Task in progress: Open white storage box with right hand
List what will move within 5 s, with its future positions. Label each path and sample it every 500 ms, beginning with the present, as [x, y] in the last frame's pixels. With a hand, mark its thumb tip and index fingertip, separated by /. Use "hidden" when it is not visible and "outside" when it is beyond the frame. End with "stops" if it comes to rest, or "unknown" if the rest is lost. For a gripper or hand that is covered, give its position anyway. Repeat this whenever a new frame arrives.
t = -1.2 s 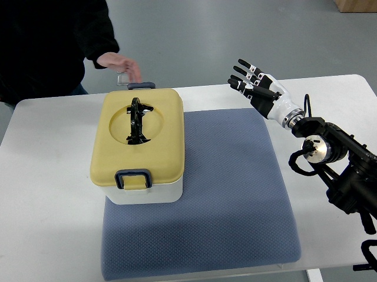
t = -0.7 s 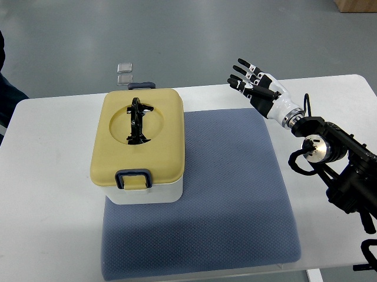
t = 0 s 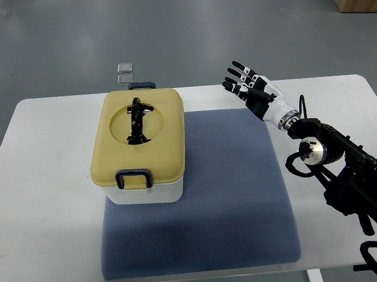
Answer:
white and black robot hand (right): [226, 88]/[233, 62] [230, 83]/[237, 58] [216, 69]/[221, 36] [202, 54]/[205, 13] [171, 83]/[143, 28] [150, 111]/[97, 75] [145, 125]/[85, 109] [149, 134]/[94, 124] [147, 135]/[109, 133] [144, 131]/[125, 137] [140, 127]/[125, 135]

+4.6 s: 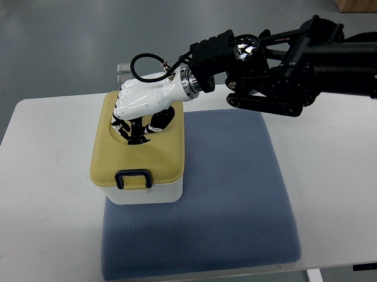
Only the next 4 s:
yellow box lid with black handle: [138, 137] [136, 135] [134, 104] [209, 80] [247, 99] [240, 137] [233, 153] stops
white and black robot hand (right): [144, 131]/[128, 138] [139, 126]/[124, 135] [143, 98]/[126, 104] [221, 75]/[205, 75] [259, 95]/[244, 95] [252, 134]/[236, 135] [246, 152]/[211, 138] [250, 103]/[215, 78] [226, 42]/[235, 1]

